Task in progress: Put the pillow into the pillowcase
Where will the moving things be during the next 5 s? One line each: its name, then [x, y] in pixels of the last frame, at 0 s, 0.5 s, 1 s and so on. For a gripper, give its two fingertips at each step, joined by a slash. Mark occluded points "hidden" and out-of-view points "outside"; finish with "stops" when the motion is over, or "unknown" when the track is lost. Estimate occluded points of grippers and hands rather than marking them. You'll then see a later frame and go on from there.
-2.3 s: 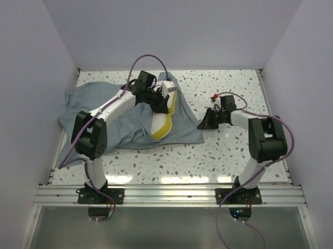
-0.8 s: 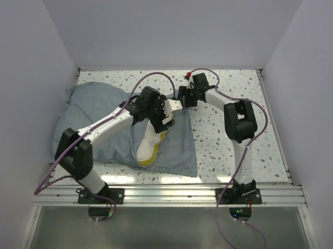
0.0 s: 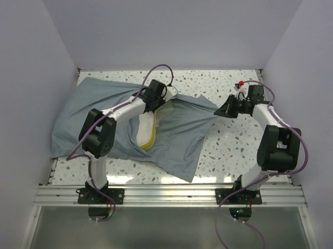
white pillow with yellow edge: [117, 118] [116, 118] [115, 118] [114, 117] [112, 116] [117, 117] [120, 117] [121, 117] [125, 119] [127, 121] [127, 122]
blue and patchwork pillowcase: [131, 126] [131, 126] [131, 125] [130, 125] [129, 122] [129, 121] [131, 122] [131, 120] [135, 123] [137, 125] [138, 125]
robot's left gripper: [152, 104]/[153, 104] [160, 100]/[167, 111] [156, 117]/[164, 128] [149, 125]/[150, 127] [143, 125]/[144, 127] [152, 126]/[153, 127] [153, 126]/[154, 127] [158, 126]/[159, 127] [163, 127]/[167, 130] [159, 131]/[165, 140] [160, 139]/[161, 140]
robot's right gripper: [215, 114]/[215, 114] [217, 107]/[219, 108] [197, 116]/[204, 117] [179, 137]/[185, 138] [192, 132]/[199, 134] [167, 117]/[177, 117] [174, 122]/[174, 122] [182, 105]/[182, 105] [174, 118]/[175, 118] [189, 132]/[196, 131] [181, 145]/[182, 145]

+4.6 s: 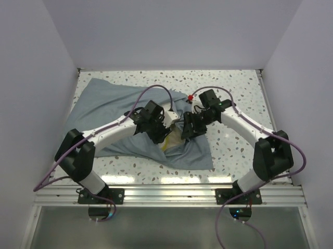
blue and patchwork pillowcase: [137, 125] [138, 125] [141, 125] [143, 126] [144, 126] [145, 128] [146, 129] [147, 129] [167, 113] [169, 110] [169, 110]
robot's left gripper: [158, 134]/[163, 142] [161, 140]/[161, 140] [167, 121]/[172, 127] [155, 121]/[163, 125] [162, 132]/[162, 132] [174, 135]/[174, 135] [172, 139]/[177, 148] [130, 120]/[141, 130] [158, 113]/[168, 121] [125, 113]/[138, 122] [104, 140]/[118, 148]
robot's right gripper: [182, 138]/[189, 137] [178, 141]/[178, 141] [180, 122]/[180, 122] [168, 128]/[168, 128] [171, 132]/[171, 132] [164, 133]/[168, 134] [195, 128]/[203, 126] [212, 150]/[223, 145] [225, 147]/[239, 142] [233, 141]/[246, 134] [233, 139]/[243, 134]

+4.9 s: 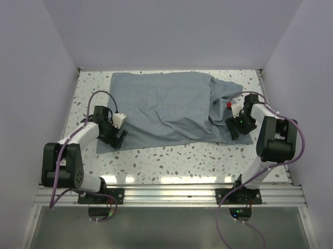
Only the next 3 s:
blue and patchwork pillowcase: [169, 110] [170, 110] [173, 90] [170, 105] [172, 117] stops
robot's left gripper: [106, 139]/[120, 147] [103, 144]/[108, 147] [93, 92]/[93, 92] [68, 59]/[68, 59] [100, 78]/[100, 78] [92, 73]/[108, 76] [98, 96]/[114, 100]
robot's right gripper: [233, 139]/[244, 134] [235, 139]/[235, 139] [252, 90]/[252, 90] [289, 59]/[289, 59] [242, 75]/[243, 75] [248, 74]/[265, 76] [233, 109]/[249, 109]

